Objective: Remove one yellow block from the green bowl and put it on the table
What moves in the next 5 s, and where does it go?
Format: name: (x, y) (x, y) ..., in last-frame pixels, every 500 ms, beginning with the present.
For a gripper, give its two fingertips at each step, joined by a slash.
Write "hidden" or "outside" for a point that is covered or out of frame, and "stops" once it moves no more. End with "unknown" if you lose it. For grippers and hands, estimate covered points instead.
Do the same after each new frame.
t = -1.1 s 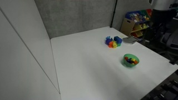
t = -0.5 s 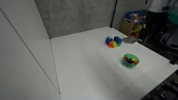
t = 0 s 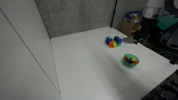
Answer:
small yellow block: (133, 60) (133, 60) (133, 60) (133, 60) (133, 60) (133, 60) (132, 59) (129, 58) (124, 55) (119, 61) (115, 65)
gripper: (145, 39)/(136, 44) (144, 45)/(136, 49) (143, 54)/(135, 56) (141, 58)/(133, 61) (137, 58)/(131, 61) (136, 59)/(130, 62) (133, 60)/(131, 61) (130, 57)/(128, 58) (124, 54)/(122, 55) (119, 60)/(117, 62) (119, 62)/(116, 65)

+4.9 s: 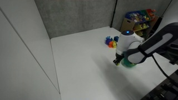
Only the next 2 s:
small yellow block: (118, 64) (110, 68) stops
gripper: (118, 63)/(117, 64) (120, 59)/(114, 63) (122, 52)/(115, 57) (131, 45)/(123, 49) (139, 40)/(130, 43)

